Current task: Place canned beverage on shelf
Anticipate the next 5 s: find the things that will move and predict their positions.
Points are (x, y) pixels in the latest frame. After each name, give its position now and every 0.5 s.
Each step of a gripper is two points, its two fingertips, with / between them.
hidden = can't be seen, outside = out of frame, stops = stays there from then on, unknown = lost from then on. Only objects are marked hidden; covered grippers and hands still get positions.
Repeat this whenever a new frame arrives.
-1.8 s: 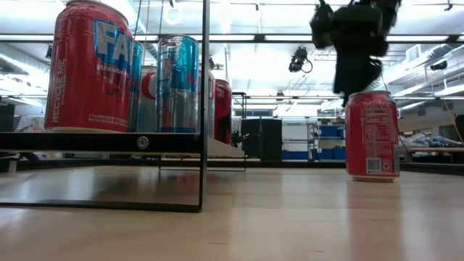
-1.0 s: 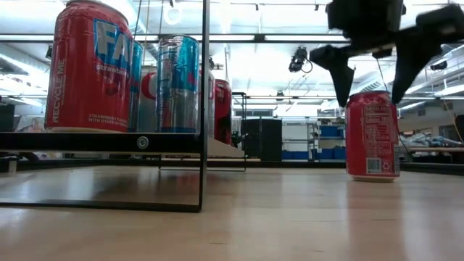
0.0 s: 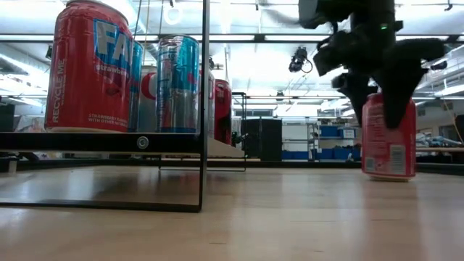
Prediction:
red strawberry Fanta can: (389, 136) (390, 136) (392, 136) (393, 136) (389, 136) (385, 136) (360, 123) (301, 90) (241, 62) (197, 49) (198, 62)
robot's right gripper: (391, 129)/(364, 130) (374, 125)/(366, 132) (410, 107)/(358, 118) (419, 118)/(373, 123) (384, 121)/(372, 125) (403, 120)/(375, 125) (393, 124)/(372, 131) (313, 73)/(301, 94) (254, 39)/(240, 67) (214, 25)/(204, 56) (215, 35)/(205, 65)

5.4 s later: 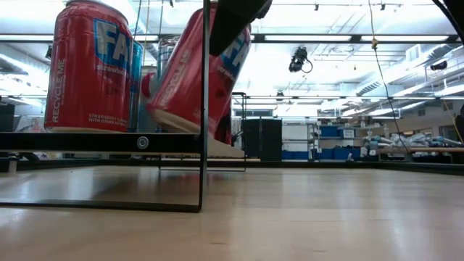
red strawberry Fanta can: (199, 73) (183, 68) (170, 64) stops
robot's right gripper: (216, 50)/(206, 76) (209, 46)/(199, 76) (208, 46)/(197, 75) (251, 44)/(233, 73) (332, 7)/(295, 45) (403, 3)/(352, 34) outside/(449, 61) outside outside (400, 121)/(400, 127) (401, 81)/(378, 102)

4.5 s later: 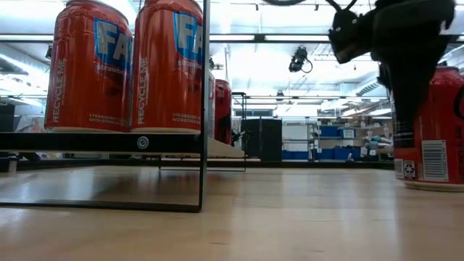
red Coca-Cola Zero can: (433, 129) (432, 129) (431, 130) (431, 130) (362, 132) (295, 111) (263, 95) (247, 107) (241, 114) (237, 102) (233, 91)
robot's right gripper: (400, 121)/(400, 127) (401, 81)/(378, 102) (442, 95)/(400, 106) (454, 126)/(412, 128) (374, 130)/(358, 129) (300, 108)/(298, 112) (263, 85)/(266, 91) (244, 101)/(249, 105) (238, 112)/(243, 116) (240, 102)/(245, 105) (231, 79)/(237, 84)

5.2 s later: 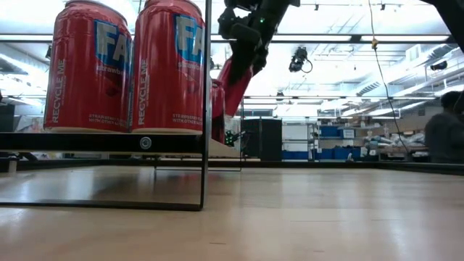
red Coca-Cola Zero can: (232, 86) (228, 93) (224, 106) (225, 117) stops
robot's right gripper: (229, 81)/(235, 87) (221, 80)/(227, 85) (218, 96)/(223, 100) (220, 114)/(225, 117) (217, 113)/(222, 116) (216, 110)/(220, 113) (213, 107)/(218, 107) (212, 96)/(218, 97) (224, 70)/(229, 76) (234, 94)/(241, 96) (234, 107)/(241, 107)

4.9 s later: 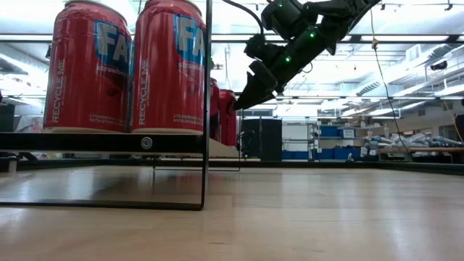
robot's left gripper: outside outside outside outside outside outside outside outside outside (37, 33)/outside (30, 80)/outside
robot's right gripper: (234, 107)/(242, 107) (232, 107)/(236, 108) (229, 102)/(231, 102) (227, 99)/(229, 100) (233, 100)/(233, 100) (249, 89)/(249, 90) (252, 59)/(252, 61) (241, 44)/(241, 49) (238, 31)/(239, 37) (217, 53)/(219, 57) (210, 51)/(211, 56)

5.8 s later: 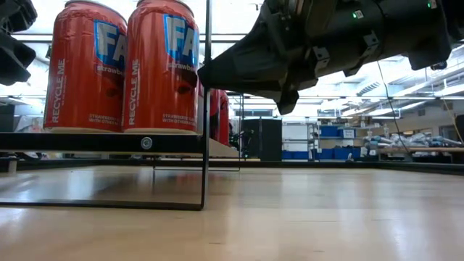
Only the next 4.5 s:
robot's left gripper: (25, 76)/outside (28, 25)/outside (50, 50)/outside (64, 77)/(11, 59) (47, 66)/outside (53, 49)/outside (97, 78)/(84, 79) (104, 78)/(95, 77) (106, 75)/(97, 72) (107, 72)/(99, 68)
robot's right gripper: (200, 76)/(202, 80) (207, 70)/(209, 75) (208, 72)/(210, 76) (209, 66)/(210, 71) (210, 68)/(211, 73) (231, 30)/(232, 36) (227, 35)/(229, 40) stops

